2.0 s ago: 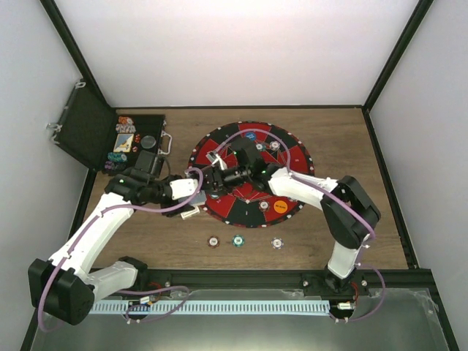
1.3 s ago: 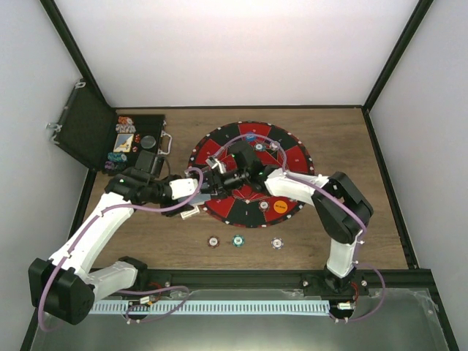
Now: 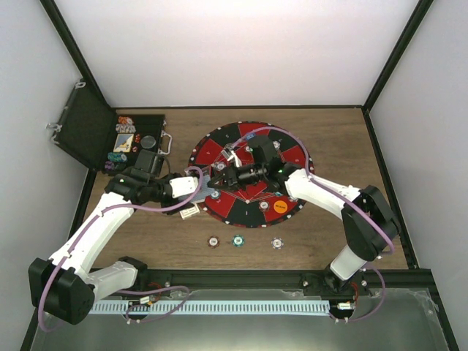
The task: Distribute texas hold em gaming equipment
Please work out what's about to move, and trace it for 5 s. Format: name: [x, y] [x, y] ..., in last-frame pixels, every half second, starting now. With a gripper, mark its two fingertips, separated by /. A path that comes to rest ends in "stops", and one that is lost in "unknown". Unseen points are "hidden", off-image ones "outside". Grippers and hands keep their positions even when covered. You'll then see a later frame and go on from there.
blue-backed playing card: [203, 189] [221, 165] [204, 158] [196, 162] [201, 166] stops
robot's right gripper: [209, 185]/[209, 185] [230, 162]/[230, 162] [208, 157]/[208, 157] [203, 160]/[204, 160] [205, 156]/[214, 159] [209, 175]/[220, 180] [191, 189]/[201, 194] [181, 191]/[190, 195] [188, 192]/[195, 196] [196, 188]/[201, 192] [189, 195]/[196, 199]

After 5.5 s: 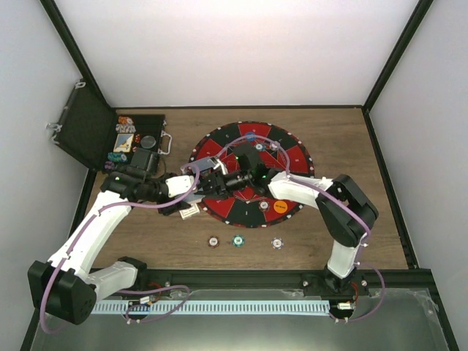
blue-backed playing card: [192, 195] [192, 194] [193, 192] [193, 191] [192, 190] [192, 190] [193, 189] [197, 186] [219, 167] [244, 133] [249, 130]
robot's right gripper: [195, 192]/[201, 195] [201, 190]/[204, 191] [204, 189]/[204, 189] [209, 190]/[209, 190] [224, 175]/[227, 178] [201, 194]/[206, 197] [202, 193]/[203, 194] [206, 189]/[206, 189] [232, 174]/[232, 174] [253, 135]/[253, 135] [255, 129]/[257, 130]

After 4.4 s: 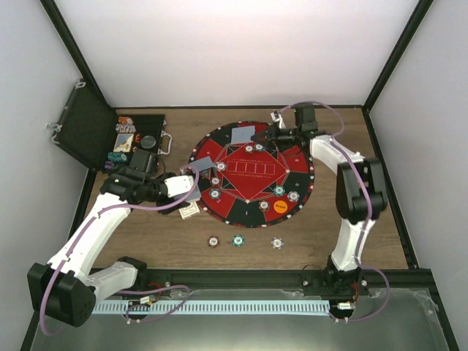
blue-backed playing card: [243, 135] [248, 129] [253, 133] stops
robot's right gripper: [252, 139]/[252, 139] [255, 130]/[255, 130] [258, 124]/[267, 131] [221, 164]/[233, 170] [201, 188]/[208, 194] [187, 196]/[194, 201] [182, 197]/[189, 202] [193, 193]/[198, 197] [201, 190]/[203, 193] [202, 190]/[207, 194] [184, 197]/[190, 201]

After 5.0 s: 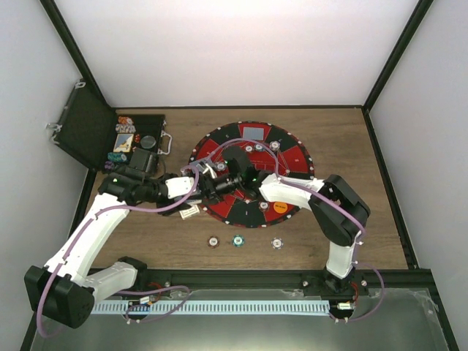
blue-backed playing card: [192, 195] [197, 194] [204, 191] [205, 190] [227, 179] [264, 187] [277, 194] [279, 196] stops
robot's right gripper: [184, 197]/[190, 201] [195, 192]/[199, 196] [201, 188]/[205, 191] [205, 188]/[207, 189] [229, 179]/[229, 180] [273, 189]/[273, 189] [281, 195]/[281, 195] [285, 195]/[296, 200] [256, 171]/[275, 179] [223, 176]/[237, 182] [192, 189]/[202, 192]

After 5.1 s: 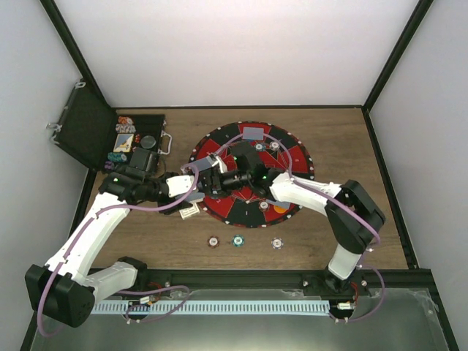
blue-backed playing card: [192, 192] [193, 193] [197, 193] [196, 194] [195, 195] [197, 195] [197, 195] [197, 195] [197, 195] [199, 194] [202, 191]
robot's right gripper: [189, 189]/[199, 193] [190, 192]/[199, 195] [198, 189]/[204, 191] [207, 188]/[210, 190] [205, 186]/[215, 191] [203, 190]/[218, 193] [203, 185]/[218, 188] [198, 187]/[210, 191] [184, 195]/[194, 199] [194, 191]/[199, 194] [199, 187]/[200, 188]

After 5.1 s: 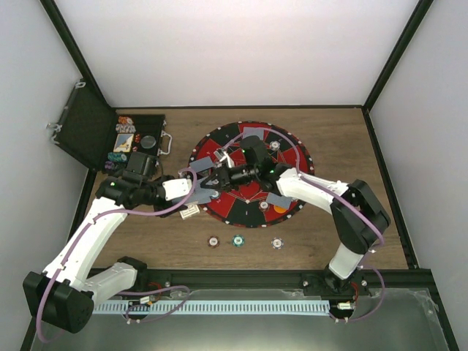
blue-backed playing card: [203, 190] [207, 176] [208, 155] stops
robot's right gripper: [202, 185]/[202, 186] [216, 167]/[216, 167] [211, 153]/[211, 153] [208, 152]/[215, 156] [211, 141]/[227, 146] [209, 167]/[225, 172] [190, 187]/[201, 191] [179, 193]/[189, 198] [194, 191]/[200, 195] [202, 189]/[205, 191] [208, 189]/[208, 189]

